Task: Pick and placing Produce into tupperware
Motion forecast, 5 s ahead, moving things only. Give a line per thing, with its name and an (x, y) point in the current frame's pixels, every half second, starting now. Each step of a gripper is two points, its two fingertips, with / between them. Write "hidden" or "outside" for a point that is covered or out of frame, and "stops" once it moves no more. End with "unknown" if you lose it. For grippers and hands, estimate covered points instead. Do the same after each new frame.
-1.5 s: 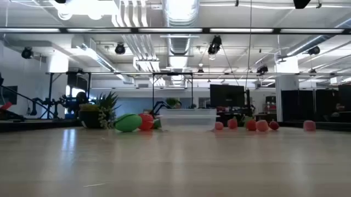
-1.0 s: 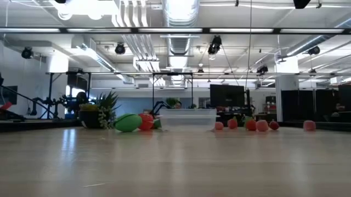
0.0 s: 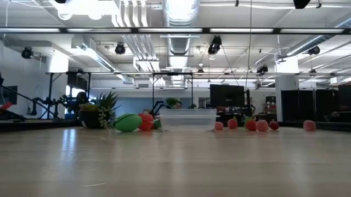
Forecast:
robot's left gripper: outside outside outside outside outside outside (107, 4)/(107, 4) (105, 28)/(105, 28) (116, 53)/(116, 53) (119, 62)/(119, 62) (119, 61)/(119, 61)
robot's right gripper: outside outside outside outside outside outside/(238, 0) (275, 52)/(284, 52) (302, 94)/(315, 91) (301, 116)/(317, 114) (304, 126)/(322, 125) (307, 128)/(320, 127)

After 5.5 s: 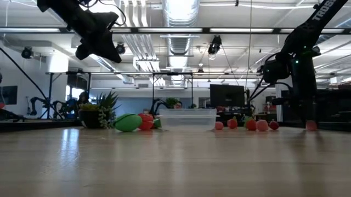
pink peach: (311, 125) (277, 107) (215, 93) (208, 107) (198, 122) (203, 123) (206, 124) stops
pink peach: (262, 125) (262, 125) (262, 125) (262, 125) (262, 125) (262, 125) (263, 125) (264, 125) (246, 119) (214, 108) (200, 117)
robot's right gripper: (307, 128)/(314, 128) (273, 109)/(279, 110) (209, 93)/(213, 95) (203, 104)/(209, 106) (202, 101)/(213, 103) (258, 109)/(269, 107) (259, 125)/(270, 123) (258, 130)/(266, 129) (243, 114)/(248, 114) (194, 97)/(199, 98) (200, 105)/(209, 106)

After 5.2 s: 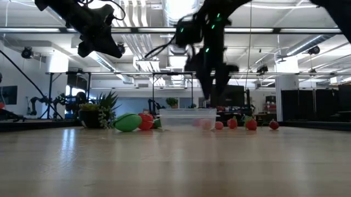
dark red fruit: (274, 125) (274, 125) (274, 125) (274, 125) (269, 122) (223, 104) hidden hidden hidden hidden hidden
red strawberry: (251, 124) (251, 124) (251, 124) (251, 124) (251, 124) (251, 124) (251, 124) (251, 124) (251, 124) (251, 124) (238, 117)
robot's right gripper: (208, 98)/(217, 96) (263, 107)/(273, 105) (270, 122)/(280, 120) (271, 130)/(279, 127) (273, 128)/(277, 127) (215, 91)/(219, 93) (201, 111)/(207, 113) (228, 97)/(238, 96) (246, 119)/(258, 118) (247, 127)/(257, 126) (240, 121)/(246, 121)

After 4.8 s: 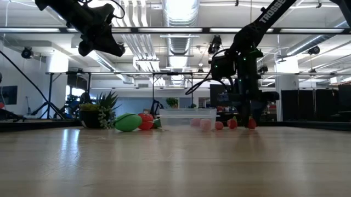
red strawberry: (251, 123) (213, 106) (194, 118) (191, 122) stops
red strawberry: (232, 123) (232, 123) (232, 123) (232, 123) (232, 123) (233, 123) (231, 119) (211, 107) (194, 108) (187, 122) (187, 122)
robot's right gripper: (247, 127)/(253, 126) (202, 94)/(208, 97) (195, 112)/(204, 113) (224, 96)/(234, 95) (228, 115)/(238, 114) (229, 126)/(239, 125) (230, 126)/(236, 126) (206, 95)/(212, 97) (193, 105)/(202, 107) (227, 102)/(230, 101) (222, 109)/(219, 108)

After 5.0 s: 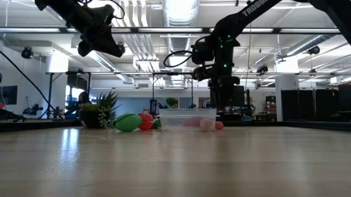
small pinkish red fruit: (219, 126) (219, 126) (219, 126) (219, 126) (219, 126) (218, 124) (211, 120) (205, 116) (201, 116) (201, 123) (201, 123)
robot's left gripper: (121, 56)/(121, 56) (121, 56)/(121, 56) (121, 55)/(121, 55) (121, 56)/(121, 56) (121, 56)/(121, 56) (121, 56)/(121, 56) (121, 56)/(121, 56) (121, 56)/(121, 56) (121, 56)/(121, 56) (119, 53)/(119, 53) (109, 33)/(109, 33)
robot's right gripper: (222, 109)/(219, 108) (220, 119)/(217, 117) (218, 123)/(217, 122) (218, 124)/(217, 122) (219, 129)/(219, 128) (221, 126)/(220, 126) (213, 99)/(214, 99) (199, 110)/(200, 110) (194, 102)/(199, 102) (186, 82)/(195, 87) (180, 78)/(189, 84)

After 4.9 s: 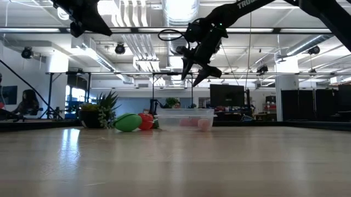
robot's left gripper: (111, 34)/(111, 34) (102, 37)/(102, 37) (111, 51)/(111, 51) (129, 85)/(129, 85) (121, 106)/(124, 105) (124, 105)/(134, 101) (122, 114)/(132, 112) (125, 108)/(133, 107) (125, 106)/(132, 105) (114, 106)/(129, 104) (116, 100)/(131, 97)
robot's right gripper: (183, 80)/(192, 85) (180, 83)/(189, 90) (184, 81)/(193, 87) (222, 71)/(230, 71) (253, 46)/(264, 46) (262, 50)/(274, 52) (251, 46)/(263, 48) (249, 50)/(261, 51) (246, 53)/(257, 55) (248, 43)/(257, 45) (250, 40)/(258, 42)

